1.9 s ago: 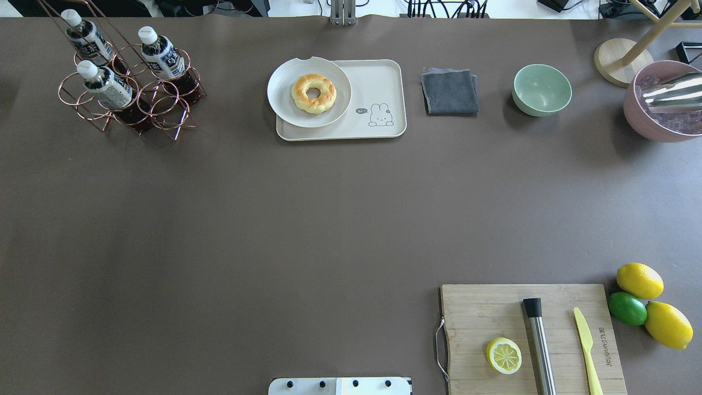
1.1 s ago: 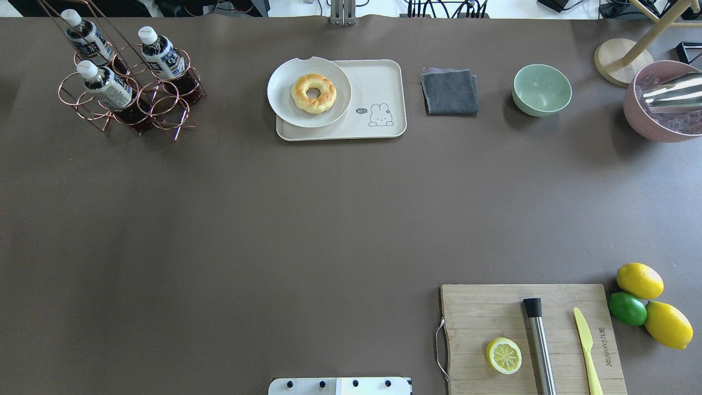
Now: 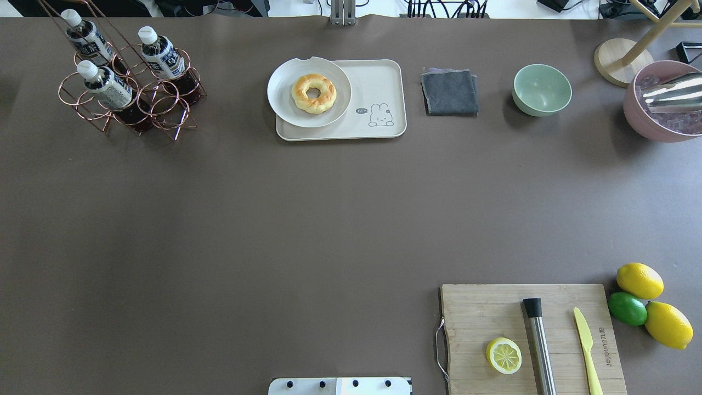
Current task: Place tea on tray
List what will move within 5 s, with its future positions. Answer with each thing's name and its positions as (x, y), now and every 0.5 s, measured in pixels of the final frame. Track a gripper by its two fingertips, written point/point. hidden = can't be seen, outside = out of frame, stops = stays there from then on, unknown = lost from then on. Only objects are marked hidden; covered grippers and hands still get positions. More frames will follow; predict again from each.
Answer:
robot's left gripper: outside outside outside outside outside outside outside outside/(1, 67) (8, 45)/(56, 58) (36, 60)/(82, 72) (56, 67)/(101, 74)

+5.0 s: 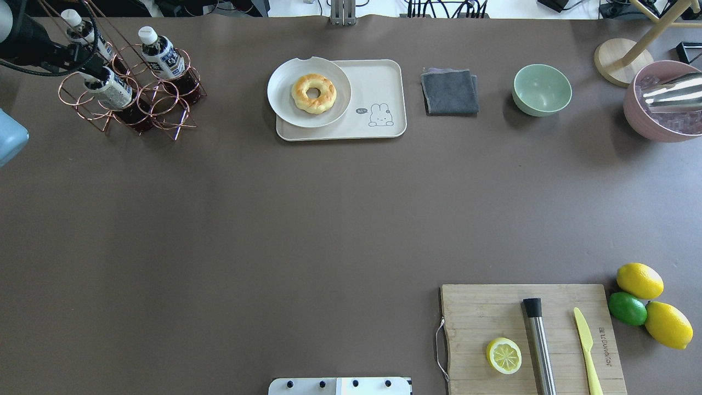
dark tea bottle with white cap: (117, 99) (117, 99) (117, 98) (112, 91) (94, 70) (58, 44) (58, 55) (127, 106) (217, 149) (306, 187) (333, 206)
robot's left gripper: (58, 67)/(102, 74) (69, 66)/(110, 72) (80, 68)/(105, 72) (79, 60)/(94, 63) (55, 36)/(72, 38) outside outside (70, 68)/(93, 67) (183, 111)/(206, 110) (296, 163)/(317, 161) (329, 191)/(349, 190)

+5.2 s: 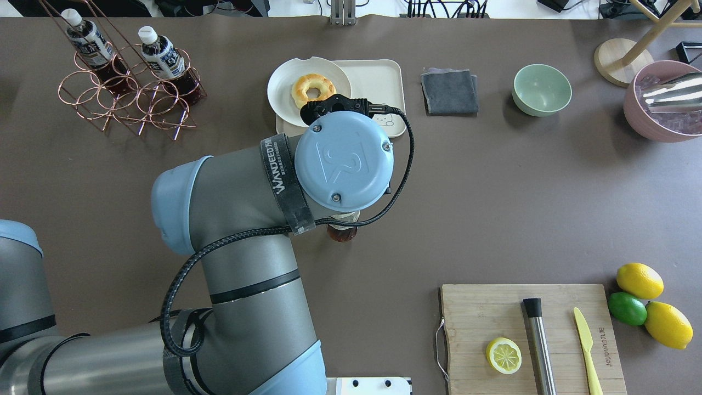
robot's left gripper: (331, 192)/(350, 191) (336, 191)/(354, 190) (334, 192)/(352, 191) (331, 193)/(351, 192) (316, 189)/(367, 191) (293, 153)/(345, 153) (219, 102)/(270, 103) (131, 88)/(184, 89) outside/(51, 88) outside outside
robot's right gripper: outside outside outside outside outside outside outside outside (568, 54)/(618, 52) (432, 91)/(484, 88) (381, 125)/(434, 119)

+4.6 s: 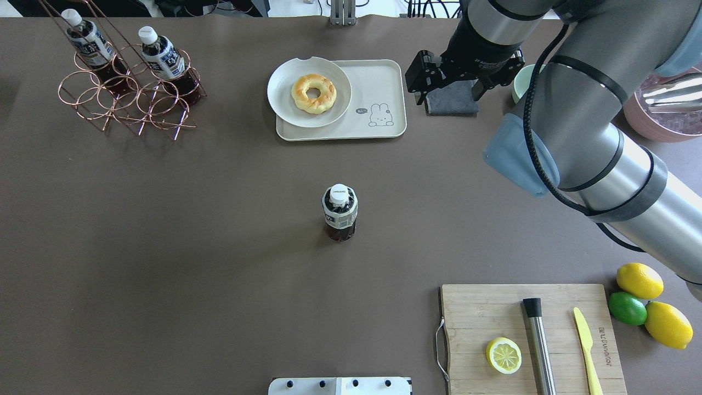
dark tea bottle with white cap: (340, 213) (340, 213) (340, 213) (340, 213) (340, 213) (340, 213) (340, 213) (341, 207) (349, 166) (367, 112) (383, 73)
robot's right gripper: (419, 100)/(471, 96) (361, 136)/(414, 129) (326, 169)/(379, 162) (316, 177)/(367, 170) (321, 184)/(364, 178) (321, 189)/(362, 185) (322, 194)/(358, 192) (331, 190)/(349, 189) (336, 148)/(355, 148) (362, 78)/(381, 77) (378, 35)/(395, 34)

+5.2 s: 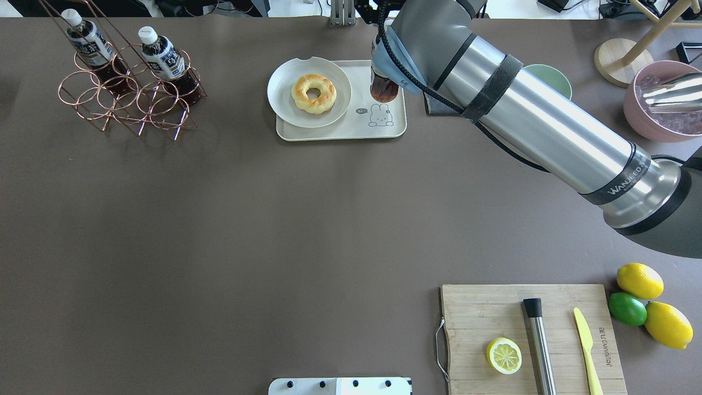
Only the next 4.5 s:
robot's right gripper: (381, 31)/(398, 30) (383, 35)/(399, 34) (382, 43)/(398, 42) (368, 35)/(412, 33) (375, 26)/(423, 26) (468, 64)/(519, 60) (615, 113)/(668, 100) outside outside outside

